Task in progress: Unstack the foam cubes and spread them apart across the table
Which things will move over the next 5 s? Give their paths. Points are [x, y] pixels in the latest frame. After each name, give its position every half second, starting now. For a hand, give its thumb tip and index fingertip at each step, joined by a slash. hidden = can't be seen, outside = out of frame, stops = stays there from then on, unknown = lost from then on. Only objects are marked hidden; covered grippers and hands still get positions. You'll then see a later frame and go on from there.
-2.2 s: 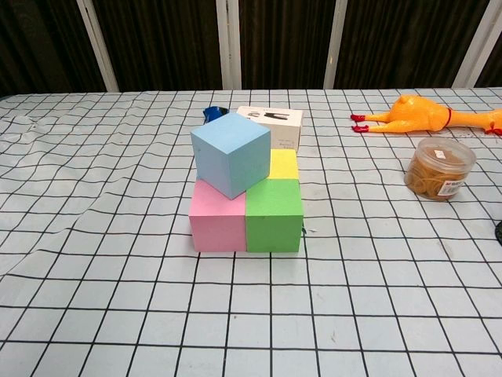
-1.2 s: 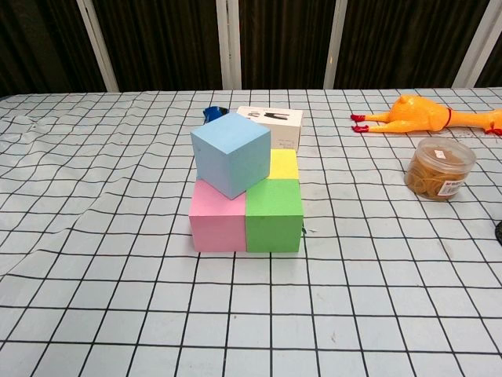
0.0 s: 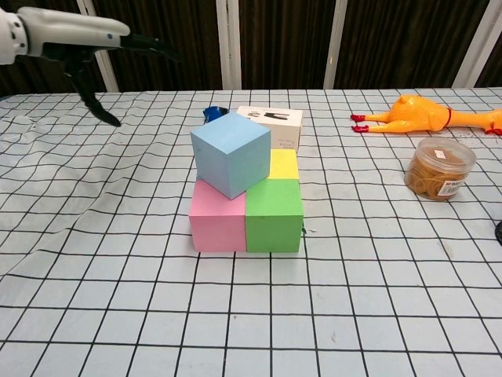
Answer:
light blue foam cube: [231, 154] [231, 154] [231, 154] [225, 147] [170, 120] [75, 100] [50, 136] [23, 139] stops
light blue foam cube: hidden hidden hidden hidden [213, 180] [213, 180] [213, 180] [213, 180] [213, 180] [225, 177] [238, 172]
pink foam cube: [219, 215] [219, 215] [219, 215] [216, 216] [213, 216] [213, 216] [213, 216] [213, 216] [213, 216] [225, 218] [235, 220]
green foam cube: [274, 215] [274, 215] [274, 215] [274, 215] [274, 215] [274, 215] [274, 215] [274, 215] [274, 215] [283, 218] [292, 221]
yellow foam cube: [272, 181] [272, 181] [272, 181] [272, 180] [272, 179] [272, 179] [272, 179] [272, 179] [272, 179] [281, 174] [293, 168]
five-fingered robot hand: [119, 125]/[180, 60] [172, 152]/[237, 92] [200, 163]/[271, 100] [210, 170]/[276, 118] [160, 144]/[213, 106] [65, 115]/[123, 75] [67, 125]/[130, 70] [60, 153]/[132, 94] [66, 219]/[149, 163] [128, 245]/[205, 187] [168, 248]/[240, 187]

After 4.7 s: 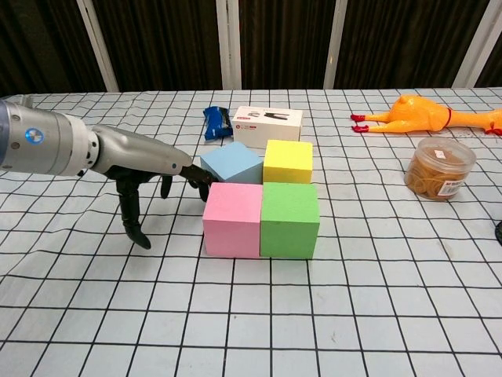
light blue foam cube: [232, 174] [241, 170] [247, 167] [247, 167] [247, 167] [247, 167] [247, 167] [247, 167] [247, 167] [229, 140] [186, 133]
pink foam cube: [233, 220] [236, 220] [238, 219] [238, 209] [189, 189] [127, 195] [97, 211] stops
green foam cube: [289, 221] [293, 221] [295, 221] [298, 221] stops
yellow foam cube: [287, 171] [296, 166] [302, 163] stops
five-fingered robot hand: [149, 247]/[223, 188] [180, 248]/[251, 187] [204, 243]/[269, 184] [209, 228]/[264, 175] [161, 207]/[214, 154] [85, 207]/[157, 154] [81, 185]/[157, 127] [170, 162]/[229, 103] [225, 193]/[281, 142] [216, 159]/[259, 121] [172, 127]/[224, 80]

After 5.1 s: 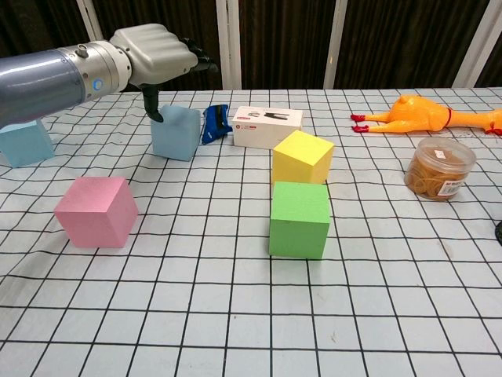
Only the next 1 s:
five-fingered robot hand: [162, 121]/[217, 71] [187, 112]/[238, 32] outside

